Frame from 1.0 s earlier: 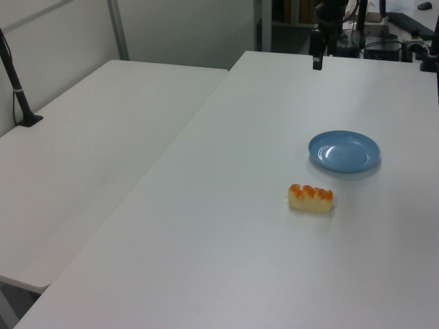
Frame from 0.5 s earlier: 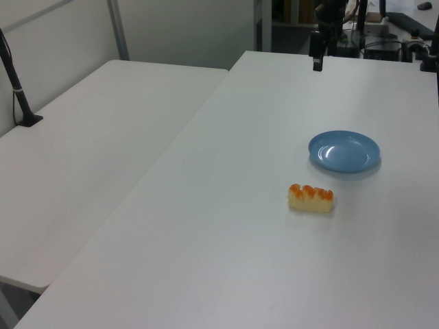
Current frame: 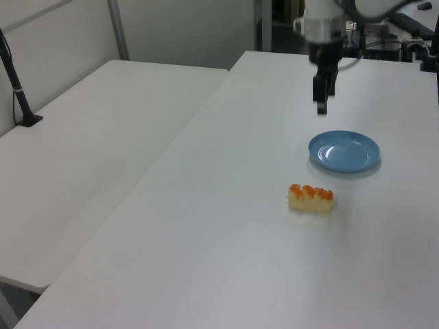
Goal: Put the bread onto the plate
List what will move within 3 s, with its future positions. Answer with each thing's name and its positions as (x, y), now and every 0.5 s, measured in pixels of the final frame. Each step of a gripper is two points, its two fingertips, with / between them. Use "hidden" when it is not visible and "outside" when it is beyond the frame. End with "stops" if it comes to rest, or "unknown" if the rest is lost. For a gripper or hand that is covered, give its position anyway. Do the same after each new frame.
yellow bread with orange top: (311, 199) (311, 199) (311, 197) (311, 186) (322, 151) (338, 143) (343, 146)
gripper: (330, 96)/(322, 113) (316, 172)/(311, 192) (314, 190)/(309, 210) (310, 194)/(308, 201) (322, 150)/(321, 156) (344, 143)/(345, 149) (344, 137)/(345, 152)

